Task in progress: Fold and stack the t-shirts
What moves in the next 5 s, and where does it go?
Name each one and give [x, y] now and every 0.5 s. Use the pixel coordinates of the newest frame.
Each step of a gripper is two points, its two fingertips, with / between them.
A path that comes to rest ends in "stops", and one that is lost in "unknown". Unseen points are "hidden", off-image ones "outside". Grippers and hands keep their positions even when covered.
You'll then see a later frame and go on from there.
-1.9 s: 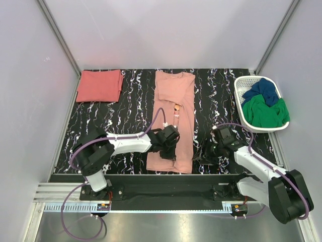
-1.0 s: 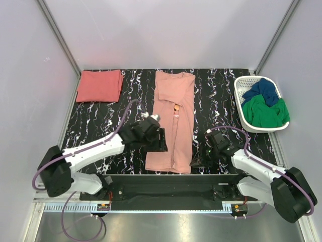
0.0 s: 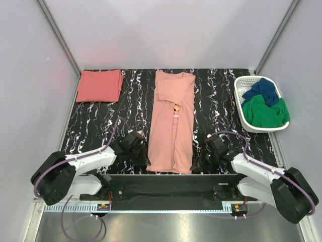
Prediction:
pink t-shirt: [172, 123] [173, 125] [173, 123] [172, 115] [171, 108] [171, 105] stops
robot's left gripper: [150, 164]/[150, 164] [152, 167]/[152, 167] [153, 163]/[153, 163] [152, 139]/[152, 139] [152, 111]/[152, 111] [157, 105]/[157, 105] [156, 100]/[156, 100] [154, 97]/[156, 94] [153, 98]/[156, 94] [151, 100]/[152, 100] [156, 103]/[156, 103]
robot's right gripper: [191, 169]/[191, 169] [193, 168]/[193, 168] [194, 162]/[194, 162] [188, 140]/[188, 140] [189, 108]/[189, 108] [190, 103]/[190, 103] [193, 101]/[193, 101] [189, 100]/[191, 101] [191, 99]/[193, 100] [194, 98]/[194, 98] [195, 104]/[195, 104]

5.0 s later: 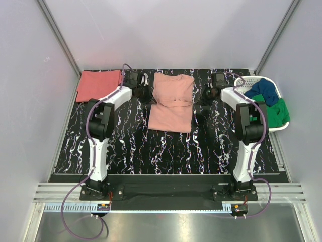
robot's left gripper: [156, 103]/[156, 103] [157, 103]/[157, 103] [160, 97]/[160, 97] [156, 96]/[156, 96] [152, 97]/[152, 97] [158, 101]/[158, 100] [163, 104]/[164, 104] [167, 102]/[168, 101] [160, 96]/[161, 95] [159, 95]/[160, 95] [152, 95]/[153, 95]
robot's right gripper: [195, 104]/[195, 104] [190, 106]/[190, 106] [189, 99]/[189, 99] [189, 109]/[189, 109] [190, 107]/[190, 107] [190, 101]/[190, 101] [192, 110]/[192, 110] [190, 106]/[190, 106] [189, 105]/[189, 105] [189, 109]/[189, 109] [191, 108]/[191, 108]

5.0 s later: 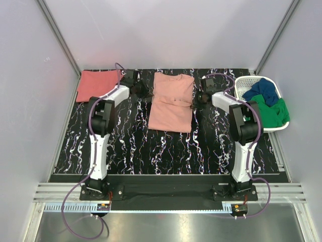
robot's left gripper: [152, 95]/[153, 95] [146, 96]/[148, 95] [149, 101]/[153, 99] [152, 97]/[156, 96] [153, 97]/[157, 96] [155, 96]/[155, 96] [155, 96]/[155, 96] [154, 97]/[155, 97] [147, 100]/[150, 98] [151, 123]/[154, 122] [148, 125]/[152, 123]
robot's right gripper: [191, 108]/[191, 108] [191, 102]/[191, 102] [190, 100]/[190, 100] [191, 99]/[193, 99] [190, 98]/[192, 99] [191, 100]/[192, 100] [192, 98]/[192, 98] [193, 98]/[195, 99] [192, 106]/[193, 106] [191, 125]/[192, 126] [193, 121]/[195, 122]

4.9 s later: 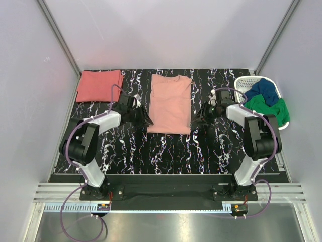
pink t-shirt: [170, 105] [170, 105] [170, 105] [169, 108] [168, 112] [168, 112] [167, 113] [167, 120] [165, 122] [164, 113] [163, 108]
robot's left gripper: [149, 125]/[153, 124] [145, 130]/[150, 128] [148, 130]/[148, 130] [149, 132]/[149, 132] [148, 143]/[151, 141] [147, 143]/[153, 139] [150, 141]/[151, 140] [146, 149]/[146, 149] [143, 148]/[143, 148] [142, 125]/[142, 125] [137, 101]/[137, 101]
robot's right gripper: [193, 121]/[196, 123] [188, 128]/[192, 130] [187, 130]/[191, 132] [189, 135]/[189, 135] [188, 139]/[190, 140] [187, 138]/[191, 140] [191, 141]/[191, 141] [192, 150]/[192, 150] [194, 146]/[194, 146] [193, 121]/[193, 121] [188, 96]/[188, 96]

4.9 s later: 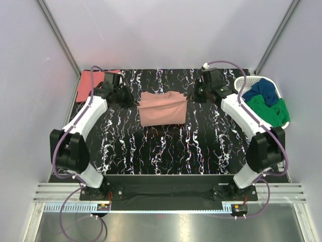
pink t-shirt: [163, 108] [163, 103] [162, 100] [161, 100] [161, 100] [161, 100] [162, 100] [162, 100] [162, 100] [163, 103] [164, 105]
robot's left gripper: [138, 104]/[138, 104] [140, 90]/[140, 90] [142, 85]/[142, 85] [135, 82]/[139, 79] [140, 89]/[143, 87] [148, 88]/[150, 85] [149, 82]/[150, 78] [139, 88]/[143, 85] [145, 105]/[150, 103] [144, 108]/[149, 105] [141, 115]/[146, 111]
robot's right gripper: [188, 99]/[188, 99] [187, 88]/[187, 88] [185, 86]/[185, 86] [183, 87]/[187, 88] [184, 85]/[186, 85] [181, 93]/[183, 94] [185, 93]/[186, 94] [177, 97]/[177, 97] [179, 111]/[179, 111] [166, 106]/[167, 106] [173, 118]/[174, 119]

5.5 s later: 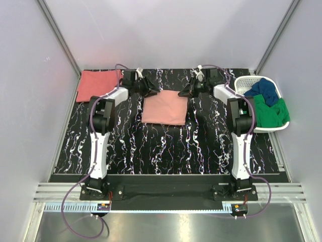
pink t-shirt: [165, 107] [165, 107] [165, 107] [165, 107] [165, 107] [164, 108] [161, 108] [158, 108] [156, 109] [154, 109] [153, 109]
robot's left gripper: [156, 93]/[159, 91] [152, 92]/[154, 88] [142, 97]/[148, 93] [140, 107]/[147, 105] [141, 106]/[149, 103] [143, 106]/[150, 104] [145, 107]/[145, 107] [140, 105]/[140, 105] [128, 113]/[134, 110] [129, 110]/[137, 105] [135, 105]/[135, 105]
robot's right gripper: [178, 95]/[179, 96] [181, 101]/[182, 102] [183, 95]/[185, 97] [186, 93]/[189, 96] [190, 89]/[193, 92] [191, 91]/[194, 95] stops

